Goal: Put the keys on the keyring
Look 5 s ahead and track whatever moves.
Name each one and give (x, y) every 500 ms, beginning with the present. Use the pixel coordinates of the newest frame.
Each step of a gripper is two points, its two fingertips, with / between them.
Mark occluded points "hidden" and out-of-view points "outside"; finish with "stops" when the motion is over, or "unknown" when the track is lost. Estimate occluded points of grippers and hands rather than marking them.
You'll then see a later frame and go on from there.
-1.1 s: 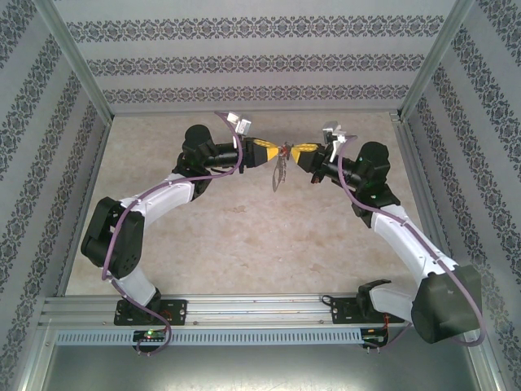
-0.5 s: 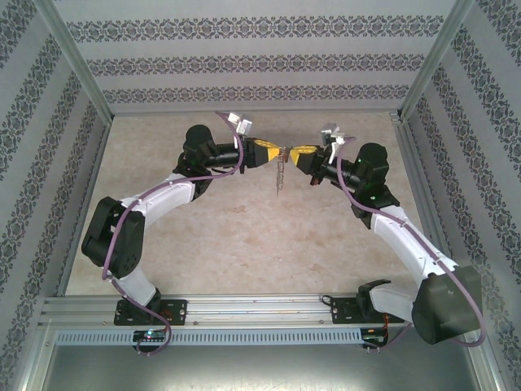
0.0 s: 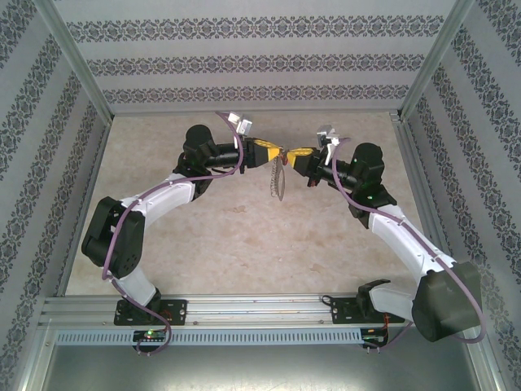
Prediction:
grey metal keyring plate: (278, 176) (279, 174) (279, 170) (280, 169) (278, 162) (263, 152) (249, 156) (252, 165) (256, 173) stops
key with red tag: (284, 156) (285, 152) (288, 148) (290, 147) (286, 142) (272, 140) (262, 159) (264, 176) (267, 194) (268, 201) (268, 201)
robot's left gripper: (278, 150)/(278, 150) (279, 151)/(279, 151) (278, 149)/(279, 150) (273, 147)/(276, 152) (246, 143)/(252, 148) (229, 141)/(238, 146) (227, 143)/(236, 148) (227, 145)/(237, 150) (227, 146)/(237, 151) (224, 145)/(242, 154) (197, 137)/(225, 146)
robot's right gripper: (288, 155)/(288, 155) (290, 150)/(290, 150) (293, 148)/(293, 148) (296, 146)/(296, 146) (291, 143)/(291, 143) (273, 123)/(274, 123) (262, 171)/(262, 171) (265, 187)/(266, 187) (265, 202)/(266, 202) (268, 195)/(280, 192) (304, 163)/(330, 162)

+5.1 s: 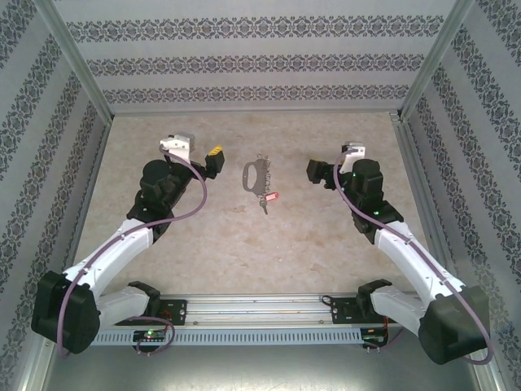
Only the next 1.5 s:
robot's left gripper: (189, 137)/(219, 146) (157, 180)/(187, 183) stops
robot's right gripper: (313, 160)/(340, 161) (352, 168)/(380, 176) (349, 182)/(378, 188) (345, 178)/(373, 182)

